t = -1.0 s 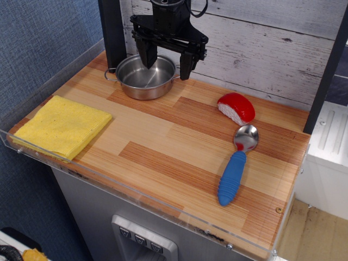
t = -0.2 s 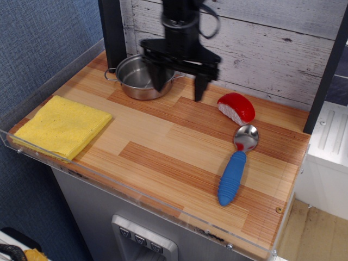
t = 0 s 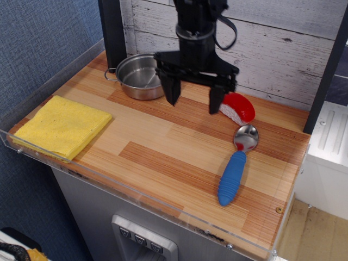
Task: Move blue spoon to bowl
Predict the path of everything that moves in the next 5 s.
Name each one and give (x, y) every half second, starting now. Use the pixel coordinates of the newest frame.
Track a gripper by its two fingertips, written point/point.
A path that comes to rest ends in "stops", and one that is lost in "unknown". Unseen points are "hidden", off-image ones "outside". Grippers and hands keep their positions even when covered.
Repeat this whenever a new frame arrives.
blue-handled spoon: (237, 165) (237, 165) (237, 165) (237, 165) (236, 165) (234, 166) (230, 142) (209, 102) (172, 84) (160, 78) (158, 78)
black robot gripper: (173, 105)/(213, 114) (196, 133)/(240, 146) (215, 158)/(257, 173) (219, 172)/(259, 187) (222, 175)/(251, 186) (221, 177)/(245, 186) (216, 156)/(241, 160) (200, 119)/(225, 115) (171, 101)/(190, 90) (160, 93)/(175, 83) (156, 90)/(173, 79)

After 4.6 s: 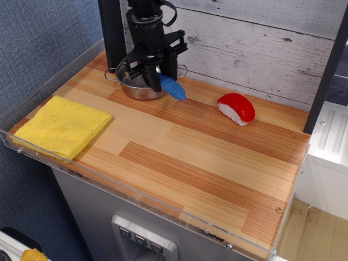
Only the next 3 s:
black robot gripper: (157, 92)/(172, 82) (155, 90)/(174, 78) (153, 88)/(175, 75) (151, 86)/(176, 72) (144, 83)/(173, 69) (123, 93)/(158, 89) (103, 103)/(143, 109)

